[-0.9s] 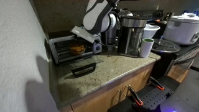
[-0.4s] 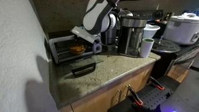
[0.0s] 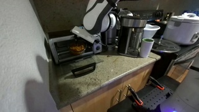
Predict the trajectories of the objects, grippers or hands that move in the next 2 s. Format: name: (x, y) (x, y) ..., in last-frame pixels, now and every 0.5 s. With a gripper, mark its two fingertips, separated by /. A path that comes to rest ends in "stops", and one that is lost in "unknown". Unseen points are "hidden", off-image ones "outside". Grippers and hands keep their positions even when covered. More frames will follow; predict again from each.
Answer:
gripper: (87, 48)/(77, 43) (83, 49)/(70, 45) (98, 44)/(86, 43) (102, 42)/(91, 42) (102, 43)/(91, 42)

